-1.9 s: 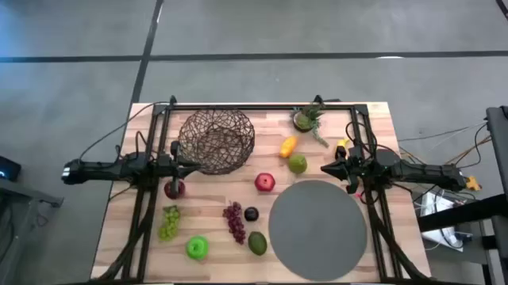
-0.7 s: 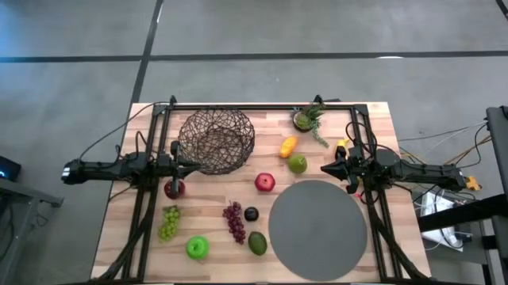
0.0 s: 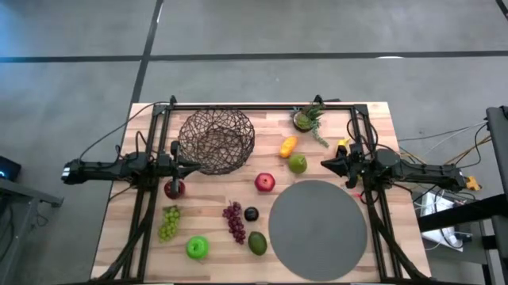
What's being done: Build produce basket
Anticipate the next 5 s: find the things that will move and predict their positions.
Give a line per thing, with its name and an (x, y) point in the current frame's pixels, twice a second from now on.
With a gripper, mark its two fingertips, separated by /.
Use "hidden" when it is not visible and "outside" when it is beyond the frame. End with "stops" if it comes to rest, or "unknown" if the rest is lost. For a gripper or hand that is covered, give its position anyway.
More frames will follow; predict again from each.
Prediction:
black wire basket: (217, 142) (217, 142) (217, 142) (217, 142) (220, 138) (241, 127) (274, 144) (306, 176) (323, 211) (323, 216) (324, 219)
robot's right gripper: (319, 165)/(319, 165) (316, 155)/(316, 155) (272, 148)/(272, 148) (241, 160)/(239, 154) (242, 166)/(239, 159) (243, 149)/(243, 148) (263, 155)/(263, 155) (302, 228)/(302, 228) (306, 249)/(306, 248) (308, 253)/(308, 251) (309, 260)/(310, 256)

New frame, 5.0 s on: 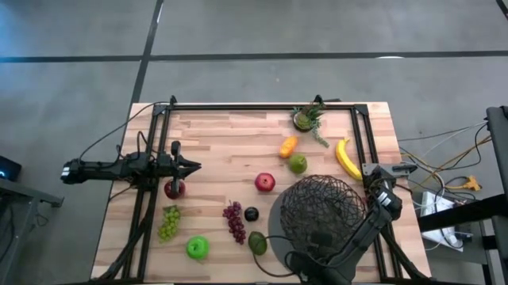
yellow banana: (346, 160) (346, 160) (346, 160) (346, 160) (346, 160) (346, 160) (347, 160) (348, 162) (341, 154) (329, 139) (321, 148)
robot's right gripper: (309, 260)/(310, 256) (303, 263)/(306, 251) (303, 165)/(308, 156) (334, 133)/(340, 129) (327, 142)/(335, 136) (334, 145)/(345, 138) (337, 146)/(347, 141) (340, 154)/(349, 150) (337, 153)/(342, 151) (325, 130)/(330, 128) (304, 148)/(307, 143)

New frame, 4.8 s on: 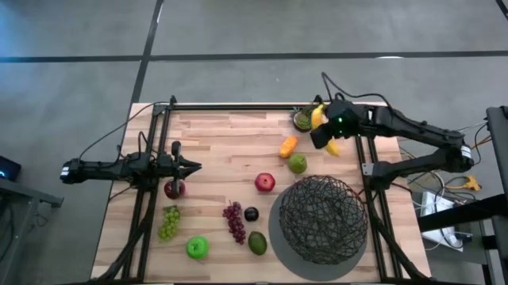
yellow banana: (322, 131) (319, 175) (316, 219) (315, 233) (314, 228) stops
robot's left gripper: (202, 166)/(202, 167) (202, 166)/(202, 167) (202, 166)/(202, 167) (202, 166)/(202, 167) (202, 166)/(202, 167) (202, 166)/(202, 167) (202, 166)/(202, 167) (201, 165)/(201, 166) (193, 153)/(193, 155) (196, 155)/(196, 156) (198, 156)/(198, 157)
robot's right gripper: (313, 130)/(318, 127) (306, 204)/(306, 197) (317, 249)/(317, 241) (313, 239)/(313, 231) (313, 239)/(312, 229) (315, 244)/(315, 228) (303, 214)/(308, 201) (299, 175)/(308, 166) (306, 159)/(316, 154) (298, 160)/(306, 154) (295, 161)/(300, 157)

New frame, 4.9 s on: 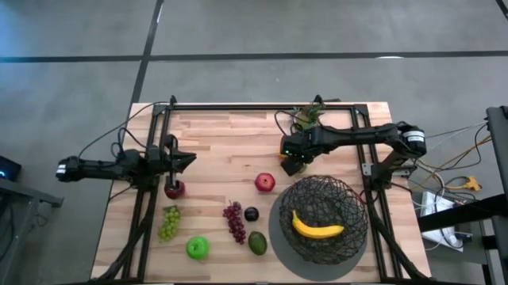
green pear: (297, 164) (298, 164) (300, 165) (302, 165) (302, 165) hidden (312, 203) (316, 206) (319, 209) stops
robot's right gripper: (296, 161)/(301, 157) (296, 159)/(297, 158) (300, 155)/(300, 155) (297, 160)/(301, 158) (299, 159)/(299, 159) (301, 158)/(301, 158) (319, 197)/(319, 197) (328, 211)/(328, 211) (327, 211)/(327, 211) (325, 205)/(327, 203) (325, 204)/(331, 199)

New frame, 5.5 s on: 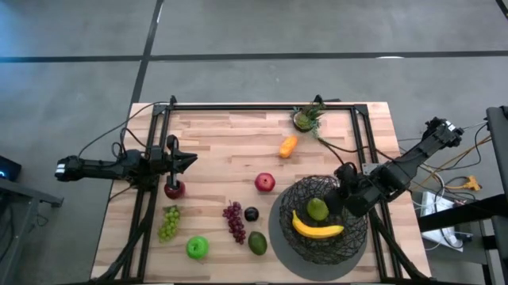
robot's left gripper: (199, 156)/(199, 158) (199, 155)/(199, 156) (202, 151)/(202, 151) (219, 155)/(219, 155) (215, 166)/(215, 167) (190, 192)/(192, 193) (179, 195)/(188, 198) (181, 189)/(191, 198) (181, 179)/(184, 195) (177, 178)/(175, 194) (176, 178)/(173, 197)
robot's right gripper: (324, 198)/(330, 194) (317, 192)/(322, 187) (314, 193)/(319, 188) (314, 193)/(319, 188) (314, 193)/(319, 188) (312, 185)/(317, 180) (311, 177)/(316, 171) stops

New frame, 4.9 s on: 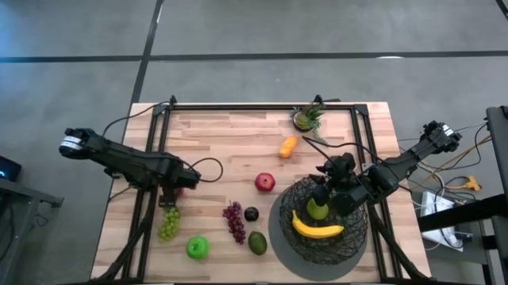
dark red apple: (174, 188) (173, 188) (201, 190) (270, 201) (291, 204) (300, 205) (304, 203) (308, 203) (304, 203) (299, 203) (306, 203)
robot's left gripper: (176, 178)/(173, 197) (175, 181)/(173, 198) (203, 182)/(201, 198) (275, 190)/(272, 207) (298, 199)/(298, 217) (298, 197)/(304, 213) (298, 194)/(305, 208) (302, 195)/(309, 209) (298, 194)/(305, 207) (292, 195)/(299, 209) (300, 194)/(306, 208)
robot's right gripper: (310, 175)/(315, 169) (309, 176)/(314, 170) (312, 177)/(317, 171) (329, 193)/(333, 187) (344, 213)/(346, 206) stops

